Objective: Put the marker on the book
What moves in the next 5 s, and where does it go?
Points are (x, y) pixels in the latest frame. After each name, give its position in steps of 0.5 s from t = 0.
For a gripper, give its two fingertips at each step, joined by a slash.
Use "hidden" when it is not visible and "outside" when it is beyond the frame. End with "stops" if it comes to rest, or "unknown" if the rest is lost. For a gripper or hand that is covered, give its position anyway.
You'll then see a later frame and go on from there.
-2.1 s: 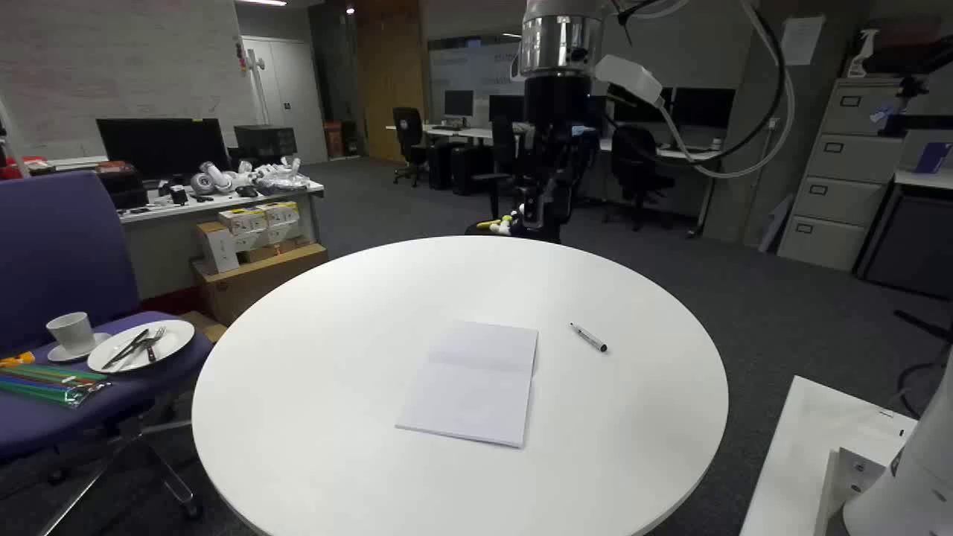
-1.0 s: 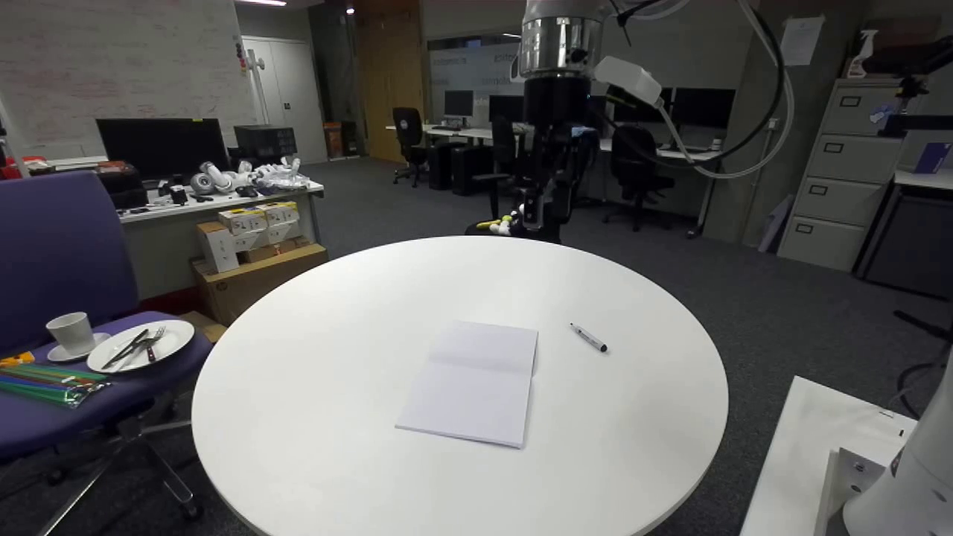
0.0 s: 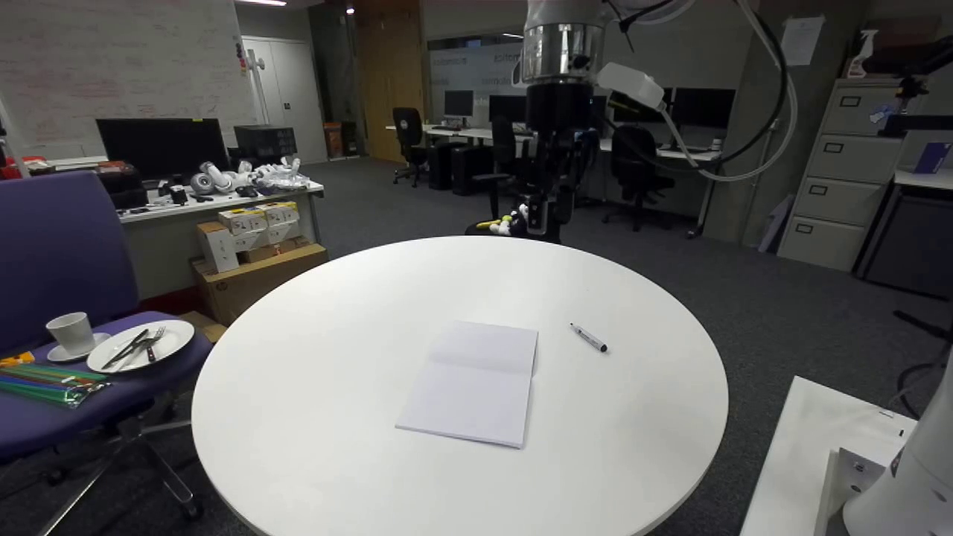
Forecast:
gripper: (561, 220)/(537, 232) (571, 217)/(548, 229) (581, 209)/(557, 220) (596, 198)/(568, 203) (605, 191)/(573, 193) (611, 183)/(577, 184) (606, 193)/(571, 195) (572, 227)/(537, 230) (566, 255)/(533, 264) (578, 272)/(547, 283) (583, 273)/(553, 285)

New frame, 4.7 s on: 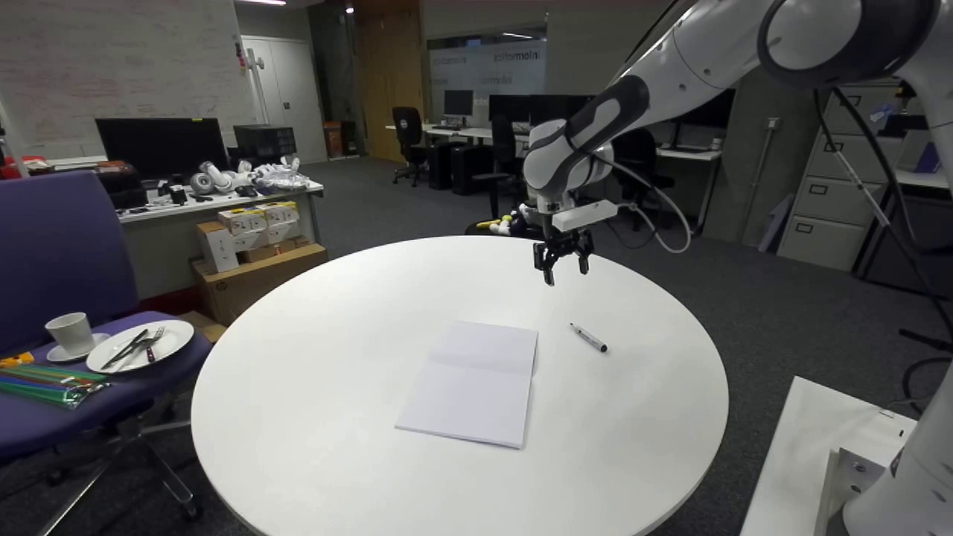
gripper: (583, 273)/(552, 285) (582, 277)/(552, 288) (578, 306)/(550, 319) (583, 318)/(556, 332) (593, 324)/(567, 338) (598, 328)/(572, 343) (602, 328)/(576, 342) (601, 329)/(576, 342) (596, 333)/(576, 344) stops

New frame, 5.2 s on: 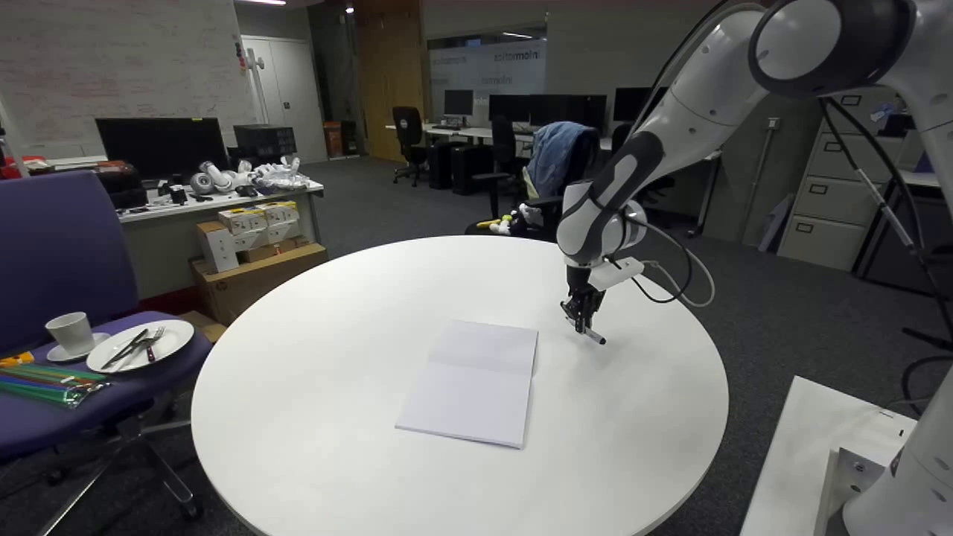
white marker with black end: (587, 331) (577, 315) (561, 304) (538, 297) (523, 302) (509, 307) (498, 314) (496, 325) (494, 335) (490, 345) (483, 355)
gripper: (587, 329)/(580, 333) (577, 312)/(571, 317) (564, 303)/(559, 309) (533, 291)/(529, 299) (506, 288)/(503, 296) (497, 301)/(495, 308) (500, 311)/(499, 317) (501, 324)/(499, 331) (497, 338)/(495, 344) (489, 344)/(488, 351) (484, 354)/(482, 361)

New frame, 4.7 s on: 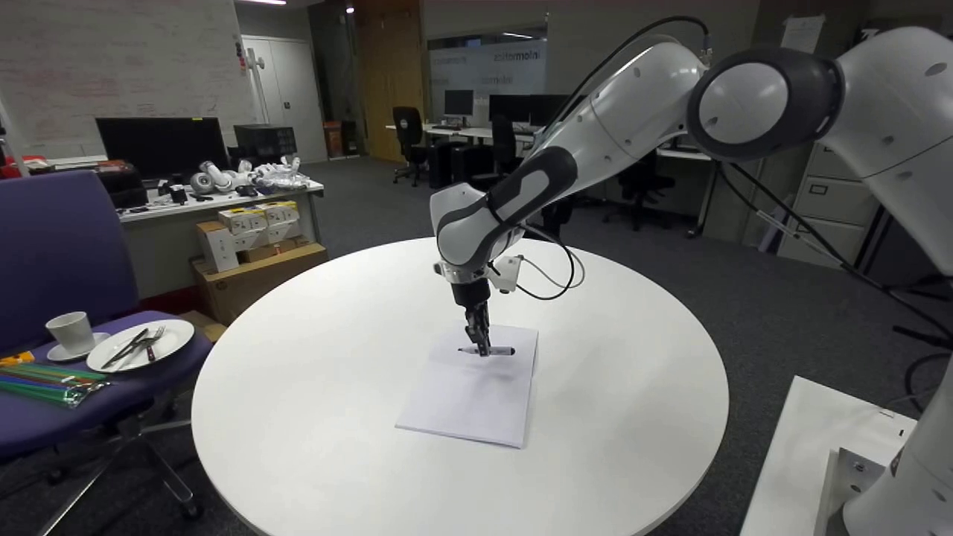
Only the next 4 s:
gripper: (487, 349)/(485, 356) (481, 358)/(478, 364) (477, 359)/(474, 366) (478, 354)/(473, 367) (477, 337)/(464, 358) (508, 314)/(490, 338) (552, 299)/(533, 324) (603, 276)/(582, 299) (617, 272)/(596, 295)

